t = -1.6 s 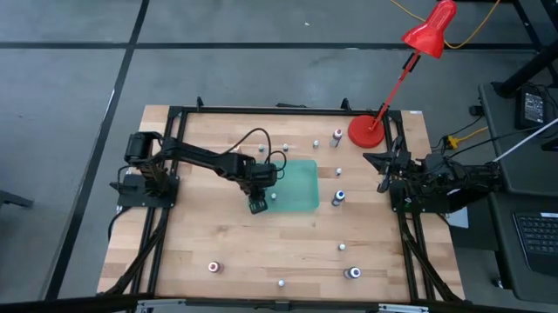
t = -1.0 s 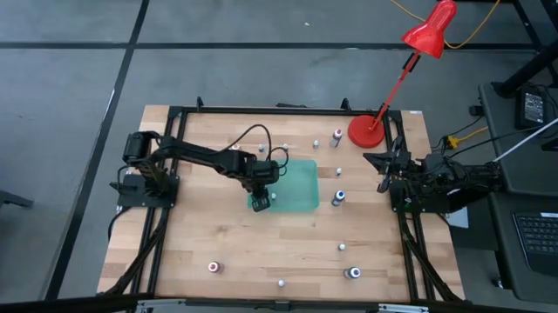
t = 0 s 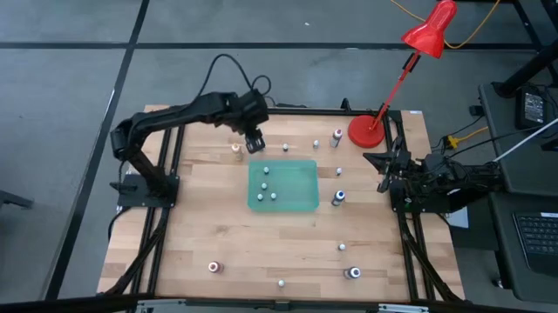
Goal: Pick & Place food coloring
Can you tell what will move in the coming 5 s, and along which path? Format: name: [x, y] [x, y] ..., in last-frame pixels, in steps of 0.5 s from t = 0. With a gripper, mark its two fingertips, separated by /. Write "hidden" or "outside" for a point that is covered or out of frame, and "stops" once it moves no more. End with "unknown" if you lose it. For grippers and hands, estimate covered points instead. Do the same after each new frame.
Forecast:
robot's left gripper: [257, 128]/[260, 135] [260, 140]/[263, 147] [260, 138]/[264, 148] [260, 142]/[263, 150] [260, 148]/[263, 153] [261, 148]/[263, 151] [265, 139]/[267, 142] [251, 134]/[252, 137] [257, 170]/[258, 173] [257, 174]/[258, 177] [259, 178]/[259, 181]

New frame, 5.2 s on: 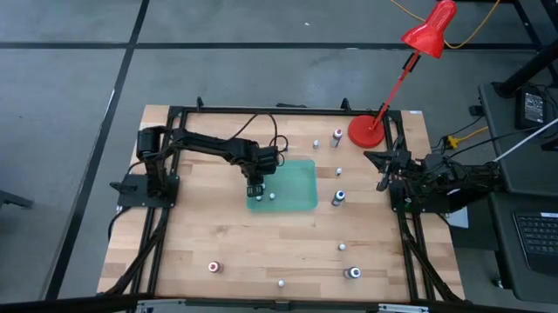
robot's left gripper: [260, 178]/[260, 182] [261, 170]/[262, 178] [271, 185]/[267, 195] [278, 240]/[275, 253] [283, 273]/[281, 285] [283, 271]/[282, 288] [284, 275]/[282, 291] [284, 277]/[282, 288] [285, 280]/[284, 283] [278, 244]/[278, 247] [263, 187]/[263, 189]

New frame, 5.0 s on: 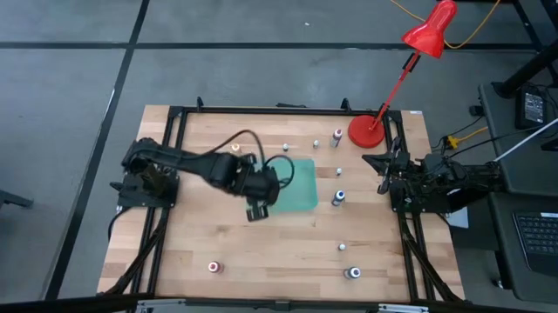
robot's left gripper: [263, 187]/[263, 189] [271, 175]/[271, 177] [270, 176]/[270, 178] [270, 177]/[270, 180] [271, 176]/[271, 180] [282, 160]/[282, 165] [281, 119]/[283, 128] [282, 134]/[285, 144] [288, 142]/[290, 151] [287, 144]/[289, 150] [285, 147]/[286, 150]

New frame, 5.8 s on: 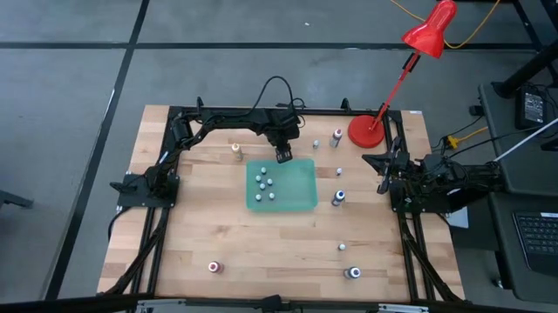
small white-capped bottle: hidden hidden [272, 131] [268, 158] [267, 187] [268, 195] hidden hidden hidden hidden [265, 196]
robot's left gripper: [286, 145]/[288, 151] [288, 143]/[289, 146] [286, 131]/[287, 134] [265, 148]/[265, 151] [270, 192]/[270, 196] [266, 192]/[267, 195] [267, 194]/[267, 198] [268, 191]/[268, 194] [267, 193]/[267, 196] [268, 193]/[268, 198] [266, 174]/[266, 184]

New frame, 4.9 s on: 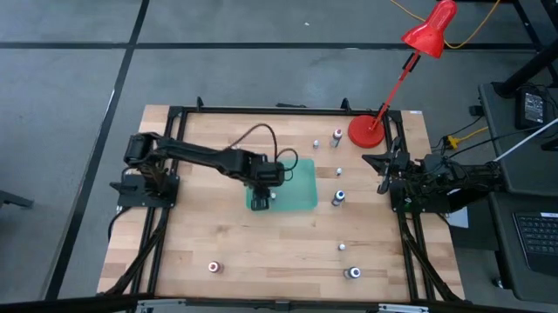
yellow food coloring bottle: [237, 152] [237, 152] [237, 152] hidden hidden hidden hidden [275, 150] [279, 162] hidden hidden
robot's left gripper: [268, 183]/[269, 191] [240, 132]/[244, 141] [226, 126]/[231, 135] [227, 139]/[235, 149] [232, 137]/[239, 147] [237, 144]/[242, 154] [237, 142]/[240, 149] [266, 135]/[268, 143] [283, 159]/[284, 167] [284, 164]/[284, 171] [283, 164]/[284, 172]

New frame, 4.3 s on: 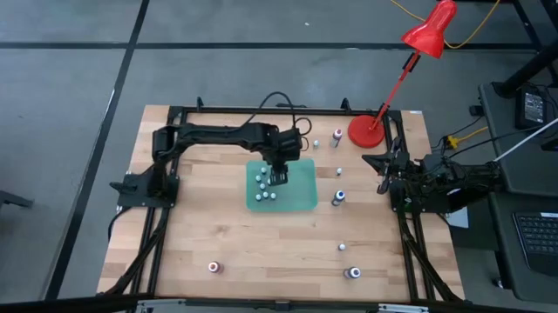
red food coloring bottle: [216, 267] [216, 267] [216, 267] [216, 267] [216, 267] [216, 267] [216, 267] hidden hidden [251, 186] [268, 169]
robot's left gripper: [284, 163]/[285, 171] [283, 164]/[284, 171] [283, 163]/[284, 173] [274, 151]/[275, 161] [234, 190]/[234, 202] [203, 239]/[204, 254] [212, 258]/[211, 276] [218, 259]/[218, 272] [224, 250]/[225, 259] [233, 201]/[234, 209] [280, 158]/[281, 166]

